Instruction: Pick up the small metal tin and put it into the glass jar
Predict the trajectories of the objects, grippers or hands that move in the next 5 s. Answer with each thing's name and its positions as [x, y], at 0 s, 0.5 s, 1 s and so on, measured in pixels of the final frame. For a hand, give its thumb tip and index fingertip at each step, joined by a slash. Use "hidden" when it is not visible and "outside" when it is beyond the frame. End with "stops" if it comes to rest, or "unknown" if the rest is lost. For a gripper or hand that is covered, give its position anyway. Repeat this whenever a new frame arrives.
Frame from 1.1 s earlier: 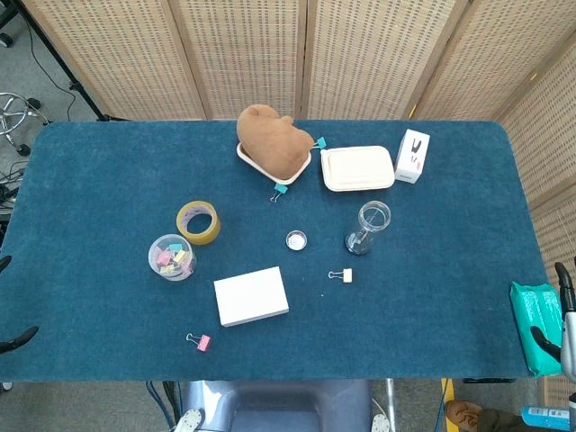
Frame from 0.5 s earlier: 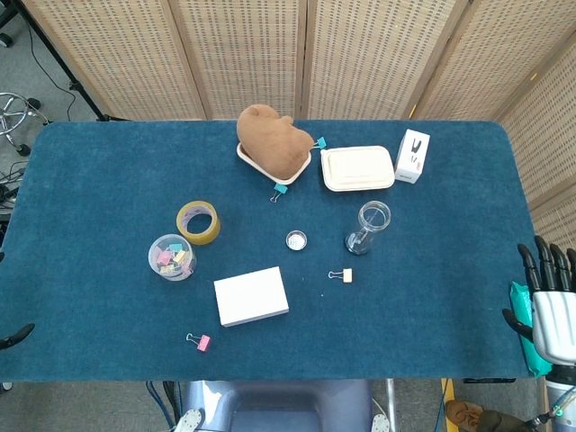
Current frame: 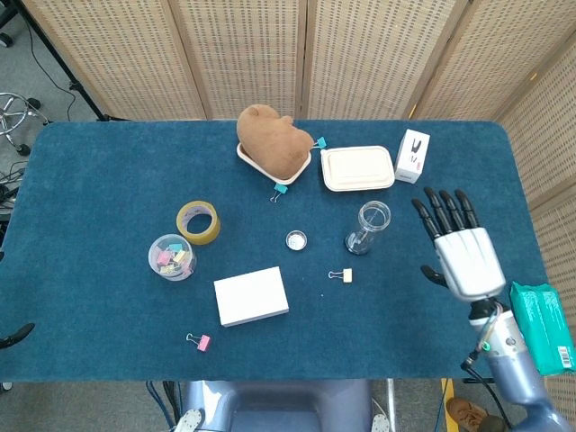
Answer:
small metal tin: [296, 240] [296, 240] [296, 240] [296, 240] [296, 240] [296, 240] [296, 240] [298, 240] [289, 234] [293, 216] [341, 206]
right robot hand: [422, 267]/[413, 200] [335, 245]/[317, 201] [303, 236]/[292, 209] [303, 236]/[296, 215] [298, 237]/[292, 217] [292, 237]/[287, 219] [294, 237]/[292, 221] [296, 235]/[295, 222] [287, 228]/[287, 216] [292, 210]/[292, 195] [342, 199]/[342, 184]

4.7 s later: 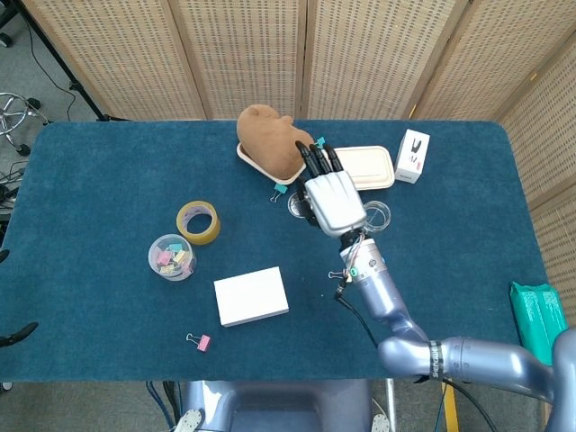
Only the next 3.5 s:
small metal tin: [300, 205] [369, 206] [386, 206] [379, 212] [377, 213] [375, 215] stops
right robot hand: [299, 199]/[299, 184] [371, 200]/[371, 184] [388, 199]/[390, 185] [381, 206]/[383, 191] [381, 208]/[383, 193] [380, 210]/[381, 194] [384, 209]/[376, 203] [383, 204]/[374, 192]

